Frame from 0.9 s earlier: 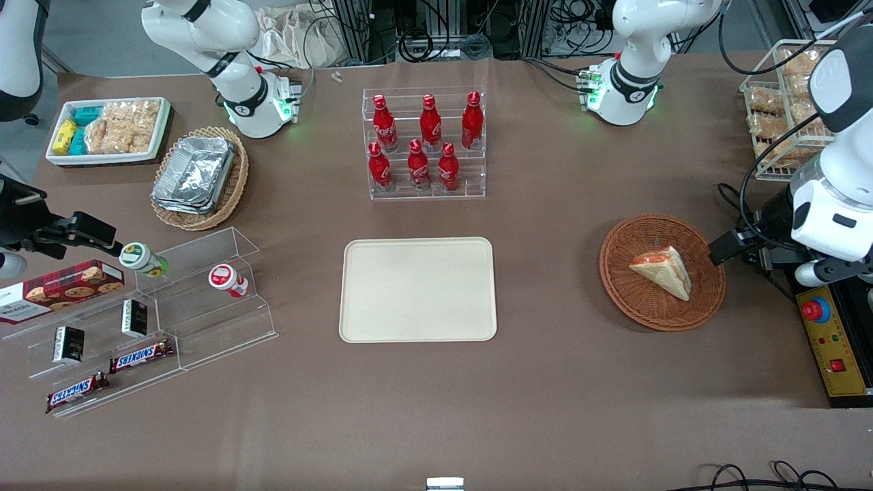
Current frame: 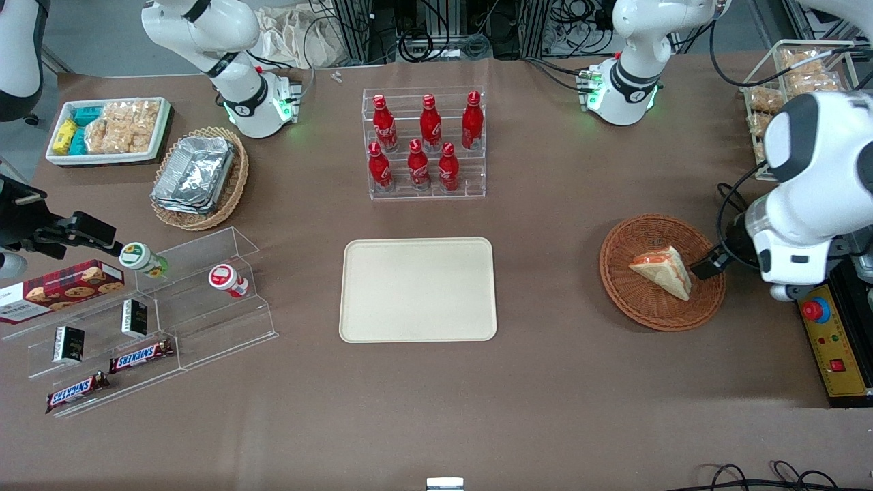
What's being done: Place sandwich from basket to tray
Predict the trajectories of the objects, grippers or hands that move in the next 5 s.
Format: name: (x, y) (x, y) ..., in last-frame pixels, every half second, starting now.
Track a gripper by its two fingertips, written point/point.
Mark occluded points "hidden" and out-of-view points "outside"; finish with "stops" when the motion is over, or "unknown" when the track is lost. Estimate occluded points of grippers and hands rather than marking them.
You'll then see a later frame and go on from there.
triangular sandwich: (664, 271) (664, 271) (664, 271) (664, 271) (663, 273) (670, 278) (599, 290) (518, 299) (480, 299) stops
gripper: (696, 271)/(728, 241) (668, 278)/(689, 247) (663, 282)/(681, 252) (659, 280)/(676, 250) (658, 276)/(665, 263) (668, 276)/(673, 270) (620, 278)/(628, 272) (503, 284)/(512, 282) (476, 281)/(484, 280) (471, 284)/(478, 284) (467, 300)/(496, 297)

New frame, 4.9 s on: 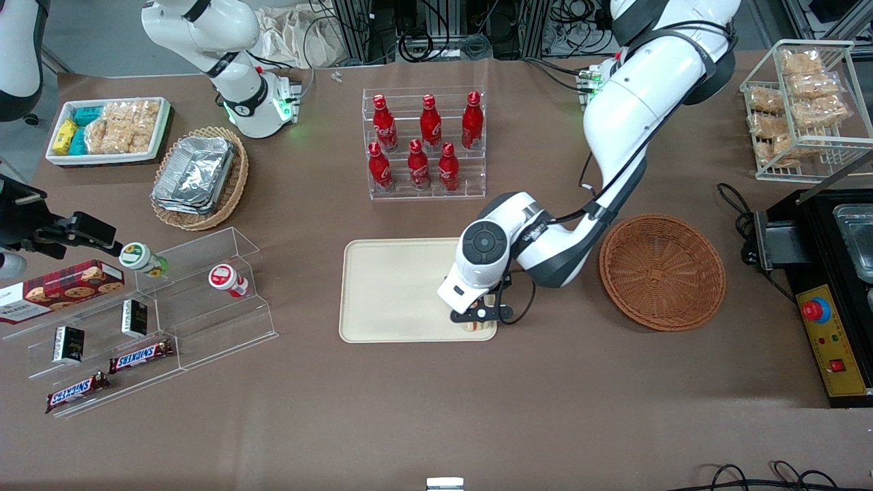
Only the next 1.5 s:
gripper: (465, 293)/(487, 291) (559, 331)/(603, 315) (682, 304)/(728, 284) (684, 277)/(726, 255)

